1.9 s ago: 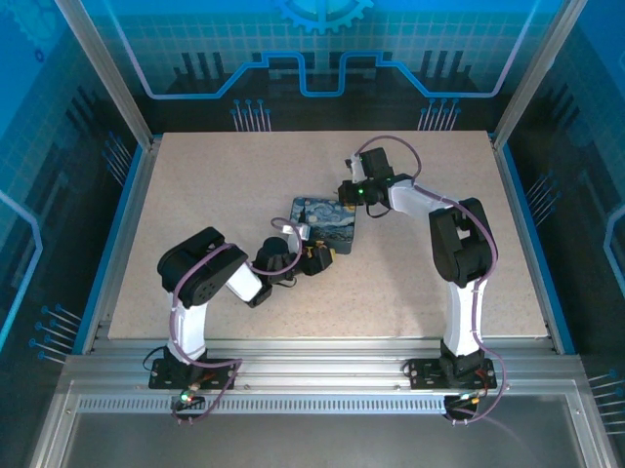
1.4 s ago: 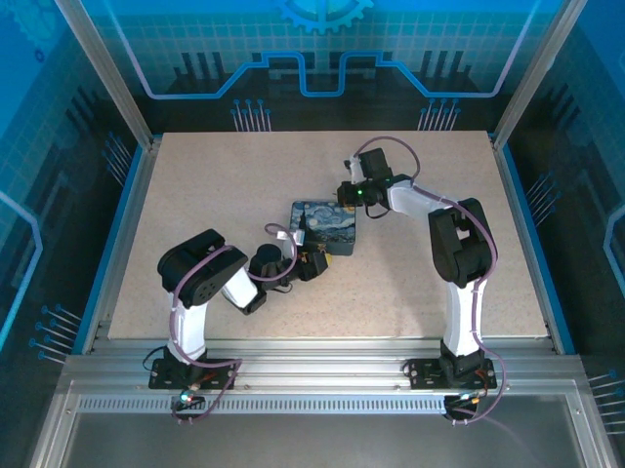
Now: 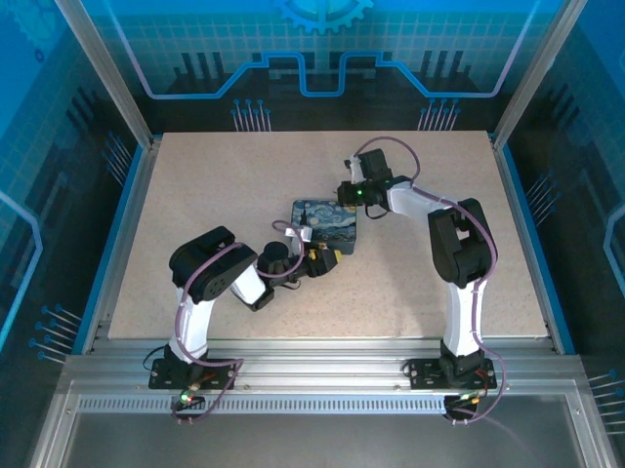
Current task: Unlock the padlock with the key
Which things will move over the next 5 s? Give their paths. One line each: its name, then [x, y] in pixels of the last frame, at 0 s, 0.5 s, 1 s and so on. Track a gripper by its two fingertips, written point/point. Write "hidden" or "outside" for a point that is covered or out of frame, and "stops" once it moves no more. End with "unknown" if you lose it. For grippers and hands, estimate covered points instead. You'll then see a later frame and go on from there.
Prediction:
blue Starry Night tin box: [324, 226] [323, 227] [321, 228] [321, 227] [321, 226] [321, 226] [322, 225] [322, 229] [327, 229] [334, 224] [340, 219]
small blue padlock: hidden hidden hidden hidden hidden hidden hidden [317, 261] [325, 258] [335, 253] [344, 247]
robot's left gripper: [330, 253]/[339, 254] [330, 254]/[338, 254] [326, 253]/[330, 254] [324, 253]/[331, 253] [325, 252]/[330, 252] [322, 252]/[324, 252] [320, 252]/[322, 251] [317, 260]/[320, 260] [324, 259]/[326, 258] [343, 249]/[345, 247] [346, 246]/[348, 244]
robot's right gripper: [339, 196]/[340, 196] [340, 197]/[340, 197] [339, 198]/[339, 198] [339, 199]/[339, 198] [339, 198]/[339, 198] [338, 197]/[338, 197] [342, 198]/[343, 198] [355, 198]/[356, 198] [374, 201]/[375, 201] [378, 225]/[378, 225] [380, 253]/[380, 253]

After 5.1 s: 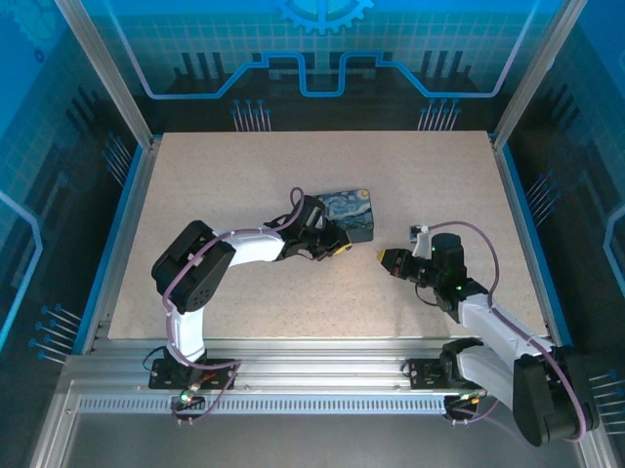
blue Starry Night tin box: [341, 218] [342, 218] [344, 217] [345, 217] [345, 216] [344, 216] [342, 214] [339, 211] [338, 210] [337, 209] [333, 208]
small blue padlock: [346, 246] [347, 244] [349, 244] [350, 244] [350, 243] [349, 242] [347, 239] [344, 236] [342, 234] [340, 233] [336, 232]
small metal key: [350, 253] [352, 252] [354, 251] [356, 250] [356, 250] [356, 249] [354, 246] [351, 243] [350, 240] [348, 238] [344, 237]
robot's left gripper: [346, 245]/[348, 244] [348, 244]/[350, 242] [348, 244]/[350, 243] [350, 243]/[351, 242] [350, 243]/[351, 241] [349, 242]/[351, 241] [349, 242]/[350, 240] [343, 236]/[345, 235] [343, 233]/[345, 231] [342, 232]/[344, 230] [337, 233]/[339, 231]
robot's right gripper: [380, 255]/[380, 255] [373, 257]/[373, 257] [365, 258]/[365, 258] [360, 252]/[360, 253] [359, 252]/[359, 253] [358, 252]/[359, 252] [357, 251]/[357, 251] [351, 245]/[352, 246] [352, 240]/[353, 241] [352, 236]/[352, 236] [346, 237]/[346, 237]

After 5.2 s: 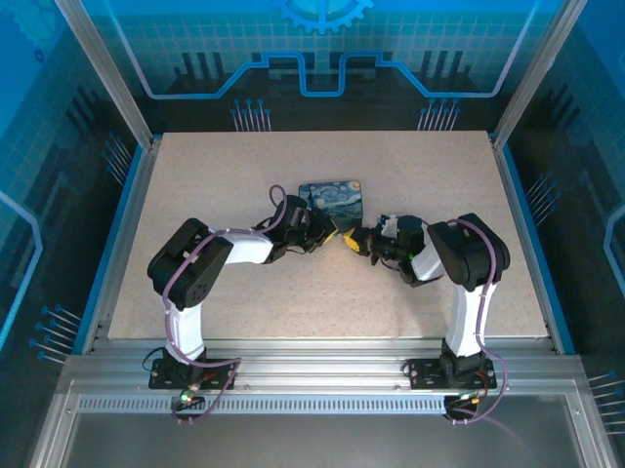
blue Starry Night tin box: [331, 208] [330, 206] [329, 205] [329, 205] [331, 206] [336, 209] [342, 212] stops

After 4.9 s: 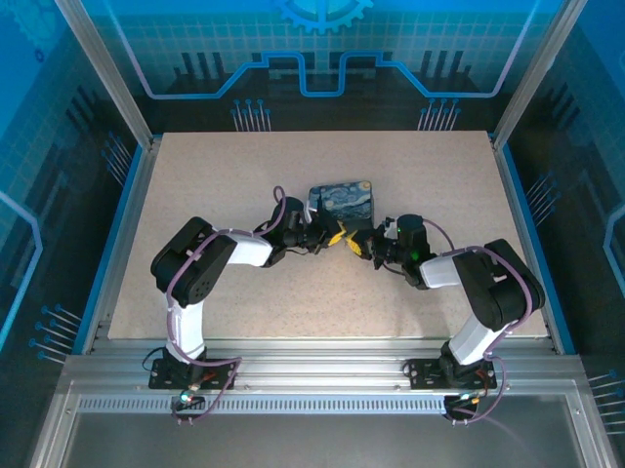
blue Starry Night tin box: [342, 209] [346, 218] stops
small blue padlock: [343, 232] [346, 239] [347, 240] [349, 238] [349, 238] [349, 238] [348, 238] [348, 238] [346, 240] [344, 243] [343, 245]
small metal key: [348, 238] [351, 246] [353, 250] [355, 248] hidden hidden hidden hidden hidden hidden hidden
robot's left gripper: [344, 234]/[345, 232] [348, 236]/[350, 234] [346, 239]/[347, 237] [348, 238]/[350, 236] [348, 237]/[350, 236] [349, 237]/[350, 235] [348, 237]/[349, 235] [348, 237]/[350, 235] [347, 238]/[349, 236] [342, 245]/[344, 244] [338, 249]/[344, 243]
robot's right gripper: [347, 238]/[347, 240] [358, 242]/[361, 247] [369, 252]/[376, 256] [355, 248]/[367, 247] [350, 245]/[361, 242] [347, 244]/[356, 240] [352, 246]/[352, 245] [349, 246]/[357, 242] [353, 244]/[353, 244] [348, 251]/[349, 251] [348, 256]/[349, 256]

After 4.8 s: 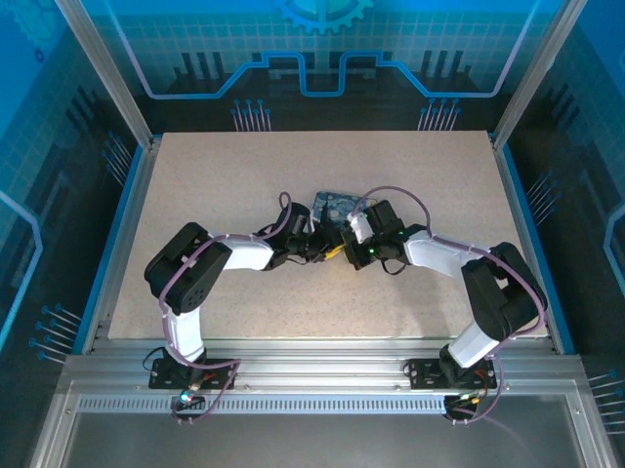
small blue padlock: [343, 245] [343, 246] [339, 249] [341, 250] [341, 250] [342, 251] [342, 251] [339, 250] [335, 250] stops
robot's left gripper: [339, 248]/[344, 244] [328, 254]/[334, 247] [315, 259]/[321, 251] [314, 257]/[320, 250] [305, 261]/[321, 246] [292, 263]/[315, 251] [290, 264]/[313, 253] stops

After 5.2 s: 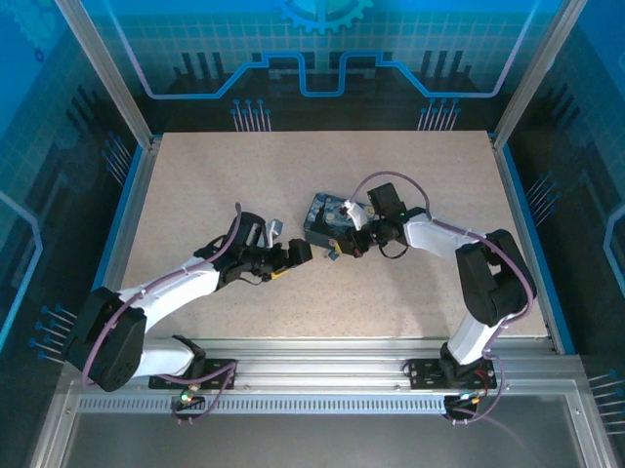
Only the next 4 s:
small blue padlock: [332, 254] [327, 258] [347, 238] [402, 239] [408, 241] [412, 246] [420, 250] stops
small metal key: [340, 259] [335, 263] hidden hidden hidden [421, 253] [427, 261] [428, 261] hidden
robot's left gripper: [288, 268]/[312, 257] [287, 266]/[311, 255] [286, 265]/[309, 254] [283, 265]/[307, 253] [283, 265]/[307, 253] [282, 264]/[306, 252] [276, 260]/[300, 248] [230, 222]/[262, 212] [191, 224]/[226, 220]
robot's right gripper: [337, 246]/[337, 246] [330, 252]/[331, 251] [352, 233]/[353, 233] [408, 230]/[408, 230] [414, 232]/[414, 233] [421, 245]/[424, 247] [430, 237]/[453, 252] [430, 220]/[466, 231] [419, 218]/[455, 218]

